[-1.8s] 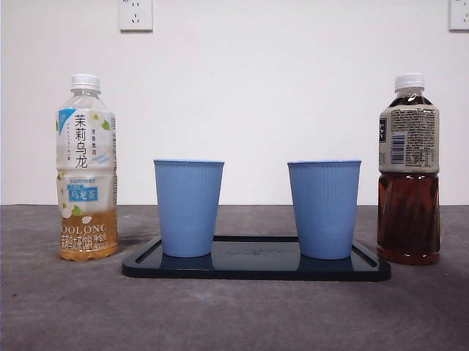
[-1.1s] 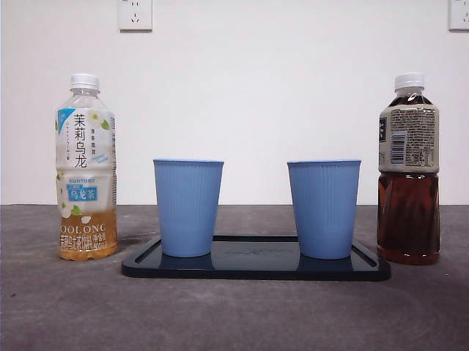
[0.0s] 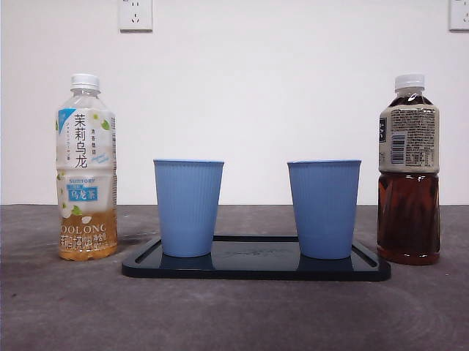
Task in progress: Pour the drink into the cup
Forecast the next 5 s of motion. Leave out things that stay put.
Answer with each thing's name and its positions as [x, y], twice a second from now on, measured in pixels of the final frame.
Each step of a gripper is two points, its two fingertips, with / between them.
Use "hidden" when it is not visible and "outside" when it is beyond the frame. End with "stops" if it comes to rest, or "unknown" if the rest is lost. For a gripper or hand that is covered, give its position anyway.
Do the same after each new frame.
dark tea bottle: [409, 171] [409, 171] [409, 171] [409, 171] [409, 171] [409, 171] [409, 171] [411, 171] [427, 150] [442, 83] [430, 85]
right gripper: outside outside outside outside [429, 150]/[466, 166] [395, 171]/[449, 185] [378, 189]/[431, 199] [379, 194]/[419, 201] [402, 170]/[429, 175] [433, 111]/[454, 114] [458, 116]/[467, 117]

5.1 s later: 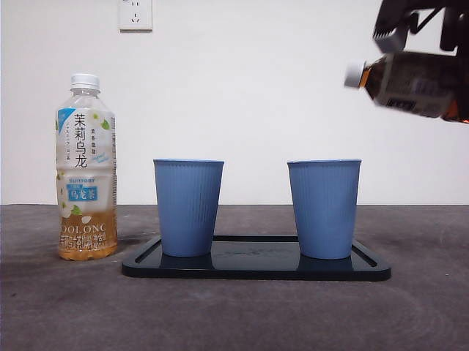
dark tea bottle: [428, 87] [417, 104] [413, 107] [409, 106] [416, 79] [420, 92] [408, 151] [404, 169] [407, 171] stops
left gripper: outside outside outside outside outside outside outside outside outside [45, 42]/[0, 66] [63, 97]/[1, 119]
right gripper: [462, 118]/[468, 119] [454, 125]/[468, 123] [451, 124]/[467, 121] [444, 125]/[461, 122] [417, 103]/[440, 105] [392, 115]/[420, 119] [381, 171]/[409, 173] [376, 188]/[407, 191] [372, 195]/[417, 199] [385, 168]/[440, 181] [385, 79]/[434, 130]

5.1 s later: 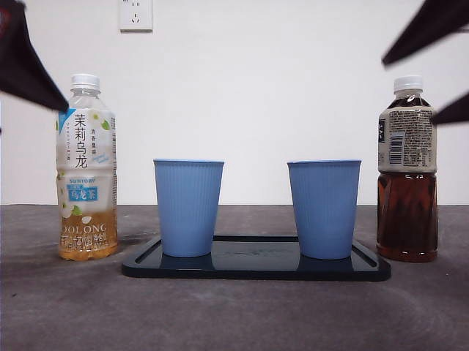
jasmine oolong tea bottle: [86, 170] [86, 170] [86, 170] [86, 170] [81, 166] [68, 120] [66, 99] [78, 111] [85, 117] [86, 119] [87, 108]
left gripper: [67, 110]/[1, 131] [99, 161]/[33, 174] [116, 188]/[55, 194] [113, 196]/[68, 200] [98, 193]/[74, 194] [64, 149]/[44, 147] [41, 125]/[23, 125] [48, 132]/[30, 132] [54, 135]/[36, 134] [56, 136]/[38, 136] [69, 129]/[48, 129]
right gripper: [383, 62]/[430, 121] [432, 11]/[468, 55] outside outside outside outside outside outside outside outside outside

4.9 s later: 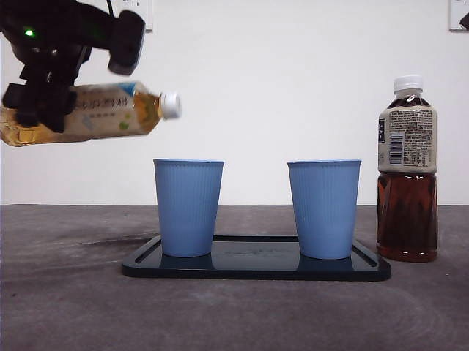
jasmine oolong tea bottle: [87, 113] [86, 97] [86, 103] [92, 141] [100, 167] [99, 169] stops
left gripper: [62, 132]/[42, 132] [87, 121]/[63, 124] [104, 130]/[78, 134] [112, 166]/[87, 171] [119, 192]/[95, 196] [120, 193]/[94, 197] [123, 183]/[83, 189] [114, 176]/[63, 180] [86, 152]/[28, 157] [60, 92]/[3, 113] [33, 17]/[0, 42]

